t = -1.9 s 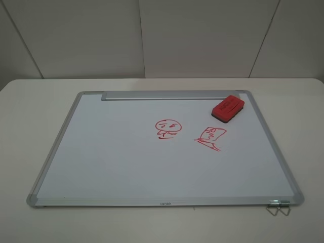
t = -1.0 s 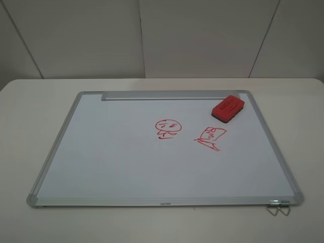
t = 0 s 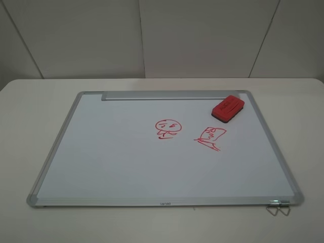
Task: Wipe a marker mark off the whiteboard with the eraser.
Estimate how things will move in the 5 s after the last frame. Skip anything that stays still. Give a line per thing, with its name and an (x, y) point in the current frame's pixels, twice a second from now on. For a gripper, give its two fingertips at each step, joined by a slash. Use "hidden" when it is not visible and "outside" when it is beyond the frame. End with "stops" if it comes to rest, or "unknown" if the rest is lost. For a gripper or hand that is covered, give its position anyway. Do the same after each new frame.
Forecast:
black robot gripper: outside outside (279, 151)/(314, 152) (242, 131)/(284, 131) (216, 104)/(256, 111) (213, 97)/(247, 106) (213, 95)/(244, 105) (214, 97)/(243, 108) (214, 98)/(241, 111) (216, 102)/(238, 113) (216, 105)/(236, 113)

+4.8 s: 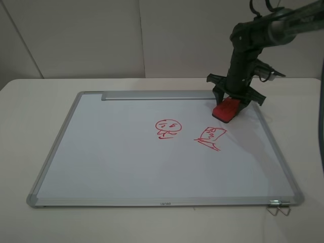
red whiteboard eraser: (227, 109) (224, 106) (210, 109) (186, 120) (163, 131) (152, 135) (163, 127) (179, 119) (189, 114) (174, 128) (148, 146)
black robot gripper: (218, 105)/(236, 114) (213, 105)/(234, 110) (199, 111)/(222, 112) (175, 124)/(198, 121) (152, 136)/(174, 130) (141, 141)/(163, 133) (152, 133)/(173, 126) (168, 124)/(189, 119) (178, 120)/(199, 115) (163, 135)/(185, 127) (137, 155)/(159, 143)

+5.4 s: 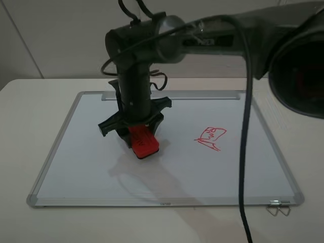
red whiteboard eraser: (142, 139) (168, 110) (239, 119) (258, 150) (262, 165) (261, 169) stops
black robot gripper: (130, 148)/(154, 137) (154, 117)/(180, 109) (225, 124)/(253, 121) (243, 154)/(272, 152) (248, 169)/(276, 166) (246, 173)/(277, 171) (244, 157)/(281, 155) outside outside outside outside

